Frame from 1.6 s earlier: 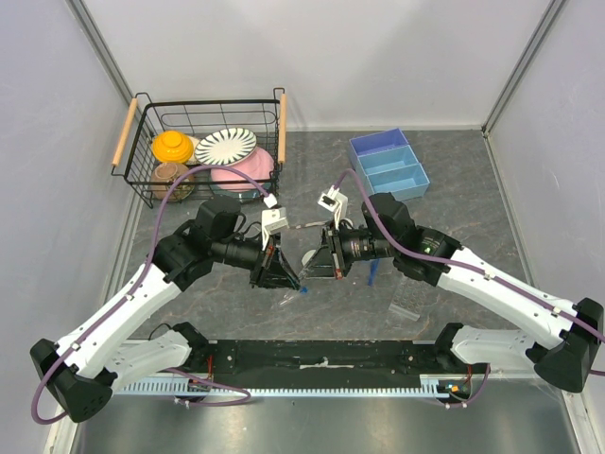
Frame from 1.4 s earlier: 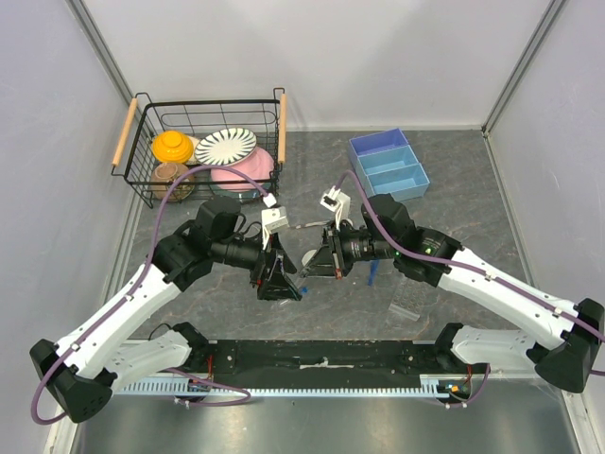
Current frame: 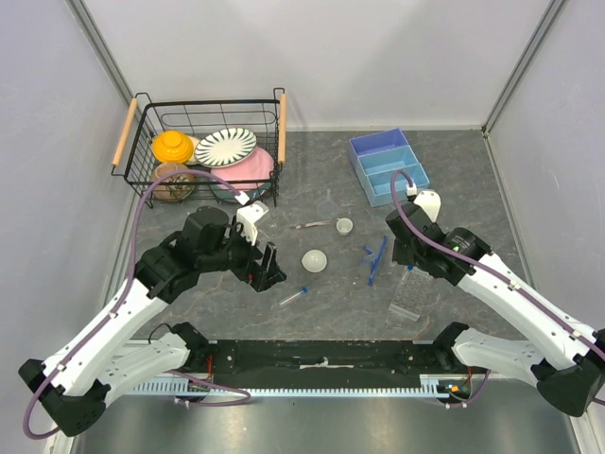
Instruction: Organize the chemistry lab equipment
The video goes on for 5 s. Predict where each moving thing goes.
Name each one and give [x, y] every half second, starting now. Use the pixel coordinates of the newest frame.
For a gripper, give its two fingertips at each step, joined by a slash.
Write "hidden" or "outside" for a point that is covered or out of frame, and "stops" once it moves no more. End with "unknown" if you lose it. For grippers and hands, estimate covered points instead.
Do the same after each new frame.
robot's left gripper: [263, 256]/[285, 275] [269, 255]/[290, 273] [270, 255]/[291, 273] [271, 256]/[291, 274] [271, 257]/[292, 274] [272, 257]/[292, 275] [272, 257]/[292, 274] [269, 272]/[290, 284] [273, 284]/[294, 298] [278, 290]/[296, 300] [286, 296]/[288, 297]
robot's right gripper: [399, 251]/[399, 251] [406, 268]/[406, 268] [411, 272]/[411, 272] [410, 270]/[410, 270] [410, 271]/[410, 271] [410, 276]/[412, 276] [406, 268]/[418, 272] [412, 244]/[425, 248] [405, 244]/[419, 246] [404, 247]/[418, 248] [403, 249]/[417, 250]

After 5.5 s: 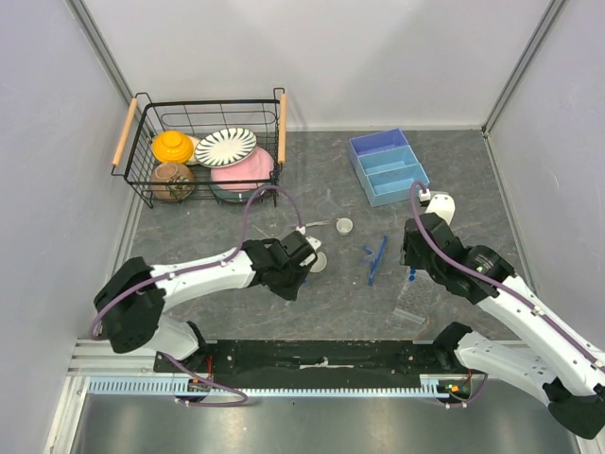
blue-capped test tube: [295, 290] [330, 299] [335, 309] [336, 310] [338, 308] [339, 304] [340, 303] hidden hidden hidden hidden
robot's left gripper: [293, 297]/[293, 297] [326, 306]/[326, 306] [329, 318]/[329, 318] [330, 318]/[330, 318] [333, 316]/[333, 316] [332, 313]/[332, 314] [319, 280]/[331, 304] [304, 276]/[319, 300] [302, 278]/[317, 303] stops
robot's right gripper: [402, 249]/[415, 249] [363, 270]/[372, 267] [346, 293]/[351, 288] [346, 296]/[349, 292] [342, 303]/[344, 299] [342, 299]/[342, 299] [358, 281]/[358, 281] [407, 279]/[407, 279] [417, 287]/[417, 287] [414, 282]/[414, 282] [412, 281]/[412, 281]

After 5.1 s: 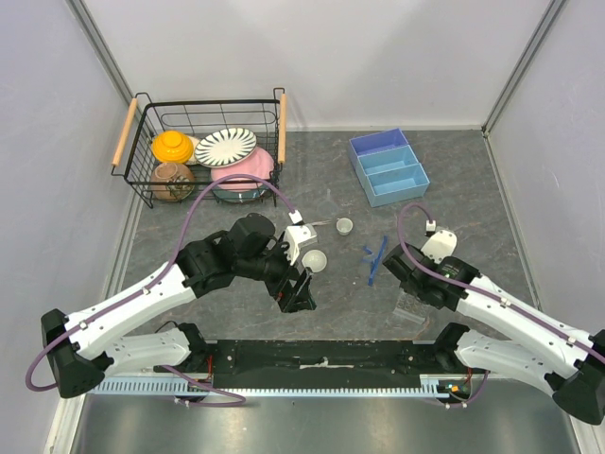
robot's right gripper: [412, 282]/[412, 282] [410, 283]/[412, 283] [408, 282]/[414, 285] [404, 280]/[415, 282] [407, 300]/[420, 302] [385, 305]/[400, 305] [374, 320]/[390, 318] [377, 318]/[395, 315] [380, 310]/[399, 310] [375, 303]/[394, 303] [367, 315]/[388, 317]

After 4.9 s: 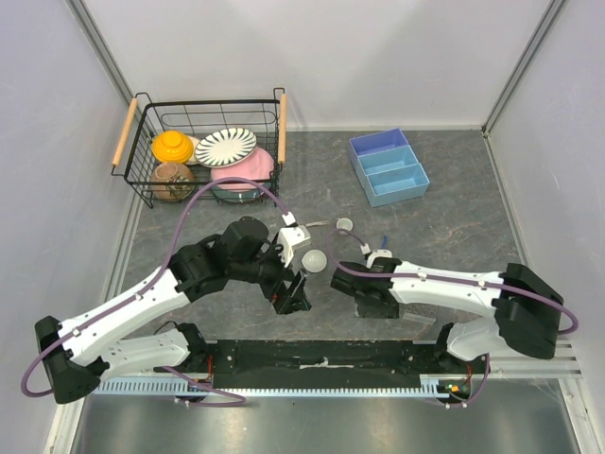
clear test tube rack: [422, 300] [422, 300] [422, 300] [422, 298] [428, 284] [440, 256] [452, 228] [457, 207] [462, 194] stops
robot's left gripper: [296, 279]/[310, 305] [295, 282]/[307, 309] [295, 283]/[307, 310] [295, 285]/[308, 311] [296, 285]/[310, 310] [300, 281]/[314, 305] [299, 278]/[313, 302] [299, 284]/[312, 308] [300, 279]/[315, 303] [297, 231]/[320, 245] [282, 208]/[307, 215]
robot's right gripper: [366, 315]/[386, 316] [385, 322]/[404, 330] [392, 311]/[410, 321] [389, 307]/[407, 319] [398, 290]/[416, 302] [411, 260]/[428, 272] [428, 235]/[444, 247] [442, 210]/[460, 219] [432, 220]/[451, 228] [414, 179]/[438, 186] [388, 167]/[408, 176]

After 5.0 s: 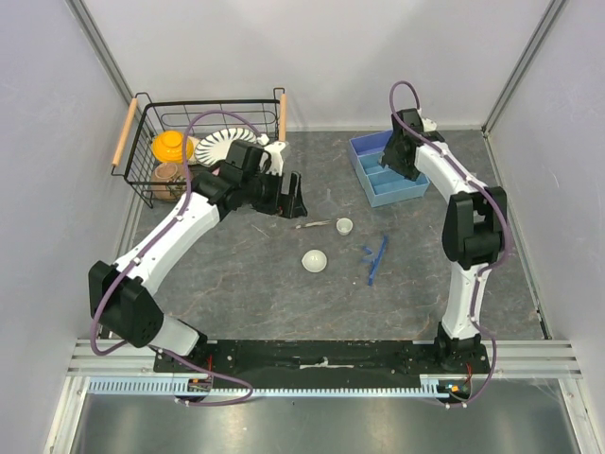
blue three-compartment tray: [389, 167] [389, 166] [379, 166] [369, 170] [357, 184] [344, 200] [333, 217] stops
small white crucible cup: [344, 226] [344, 226] [344, 226] [344, 226] [344, 228] [342, 233] [336, 256] stops
metal tweezers: [315, 224] [315, 224] [315, 224] [314, 225] [312, 230] [306, 235] [291, 240] stops
blue-framed safety glasses: [374, 260] [374, 260] [374, 260] [374, 260] [374, 260] [374, 263] [372, 276] stops
robot's left gripper: [280, 207]/[305, 213] [275, 205]/[299, 209] [273, 212]/[297, 216] [271, 219]/[295, 222] [267, 235]/[290, 238] [265, 239]/[288, 243] [265, 241]/[286, 247] [263, 244]/[285, 250] [262, 239]/[284, 245] [252, 239]/[276, 249] [231, 245]/[258, 253]
robot's right gripper: [387, 167]/[406, 176] [382, 159]/[399, 168] [383, 174]/[388, 176] [383, 177]/[383, 177] [369, 187]/[369, 187] [361, 207]/[361, 207] [349, 223]/[349, 223] [344, 224]/[359, 227] [350, 206]/[369, 207] [330, 242]/[351, 228] [330, 294]/[342, 274]

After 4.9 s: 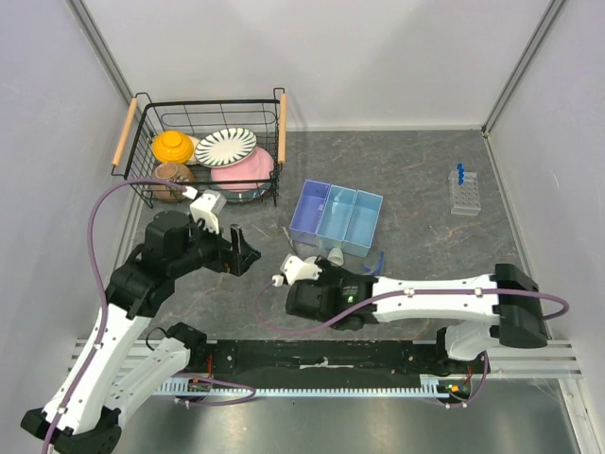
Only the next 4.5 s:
small white crucible cup: [336, 256] [336, 256] [336, 256] [336, 256] hidden hidden hidden hidden [350, 178] [339, 195]
robot's right gripper: [328, 293]/[341, 272] [333, 287]/[343, 271] [337, 276]/[345, 264] [335, 274]/[342, 264] [335, 267]/[342, 258] [338, 261]/[343, 254] [337, 253]/[337, 253] [337, 241]/[337, 241] [356, 184]/[356, 184] [336, 196]/[336, 196]

